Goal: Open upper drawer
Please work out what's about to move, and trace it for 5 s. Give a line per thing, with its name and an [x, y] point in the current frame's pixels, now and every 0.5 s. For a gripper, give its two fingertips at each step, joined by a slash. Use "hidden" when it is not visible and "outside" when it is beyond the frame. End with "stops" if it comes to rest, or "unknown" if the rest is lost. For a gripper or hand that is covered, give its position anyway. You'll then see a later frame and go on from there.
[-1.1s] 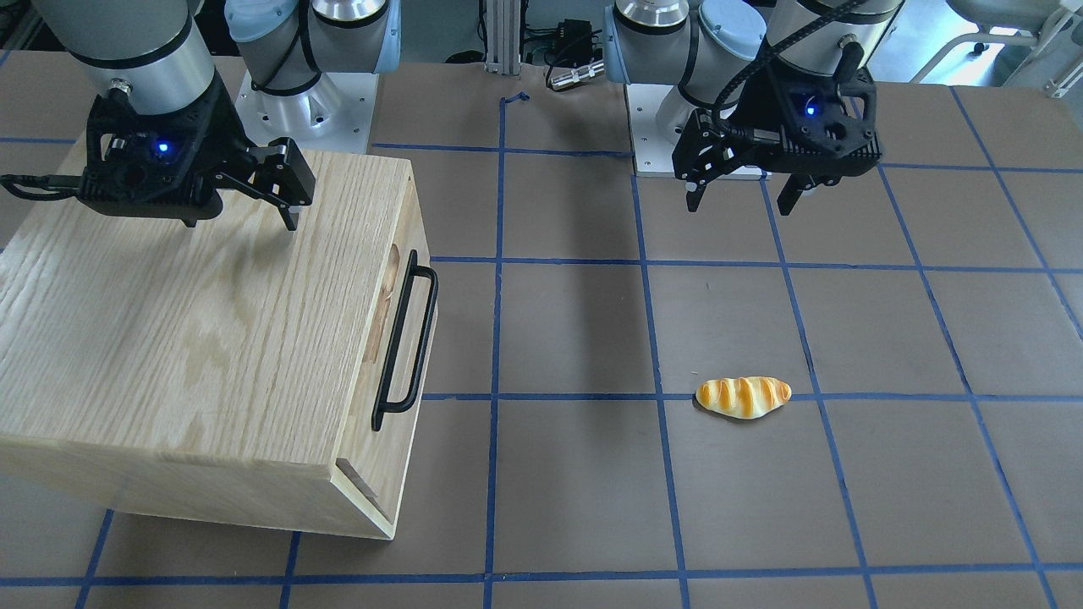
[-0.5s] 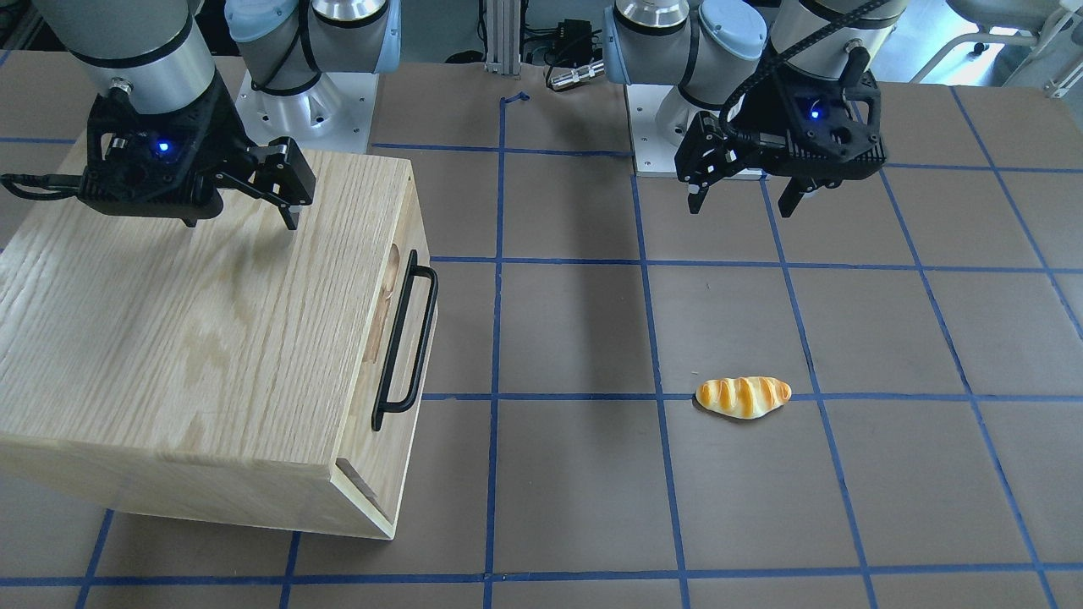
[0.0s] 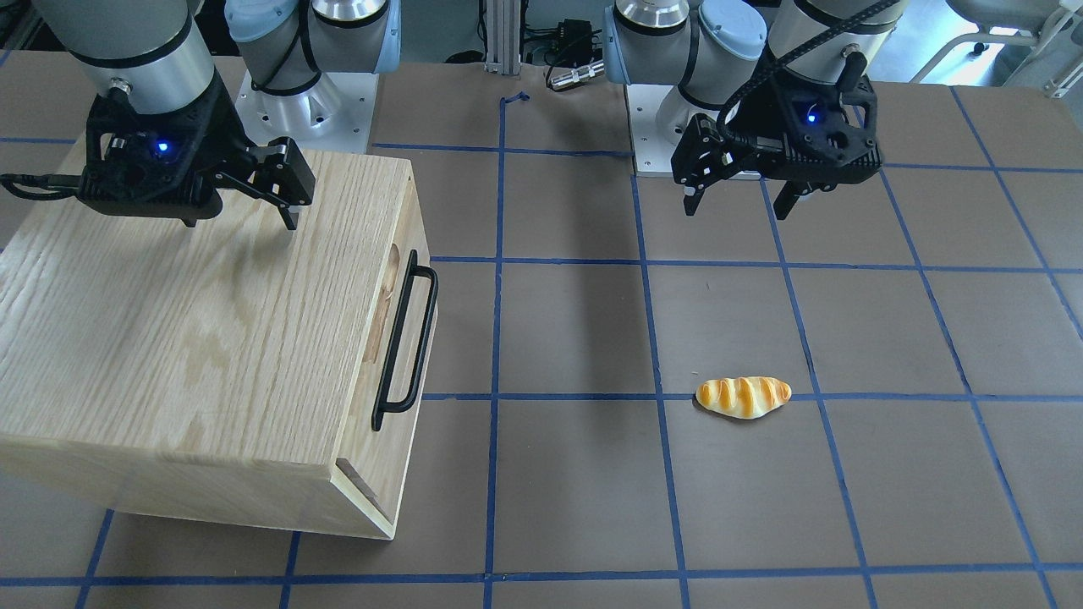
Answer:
wooden upper drawer with black handle: [271, 340] [271, 340] [271, 340] [271, 340] [271, 340] [271, 340] [271, 340] [271, 340] [272, 340] [290, 341] [333, 344]
robot's left gripper: [773, 215]/[691, 212] [765, 219]/[684, 216] [714, 256]/[638, 247] [585, 302]/[514, 298] [503, 327]/[429, 321] [486, 329]/[414, 322] [485, 334]/[413, 325] [480, 335]/[409, 325] [484, 338]/[414, 325] [503, 347]/[432, 331] [543, 360]/[472, 343]

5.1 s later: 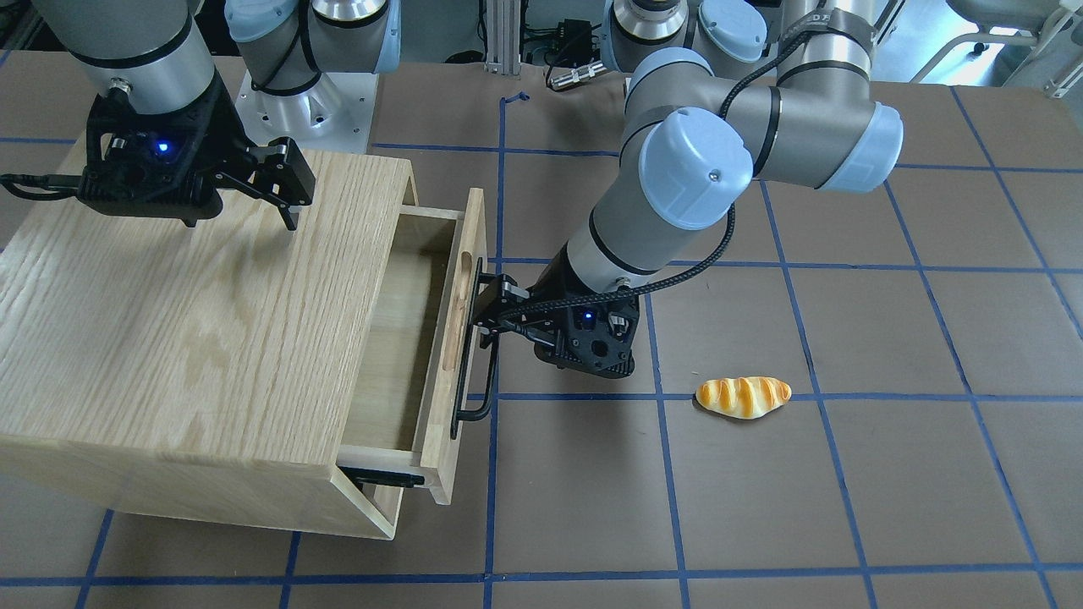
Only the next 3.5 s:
wooden upper drawer with black handle: [342, 345] [387, 348] [431, 351] [456, 352] [467, 353] stops
robot's left gripper: [556, 362]/[485, 345] [611, 368]/[542, 353] [652, 372]/[585, 362] [678, 367]/[612, 360] [686, 330]/[618, 321] [784, 237]/[701, 230] [817, 190]/[729, 186] [816, 189]/[729, 186]

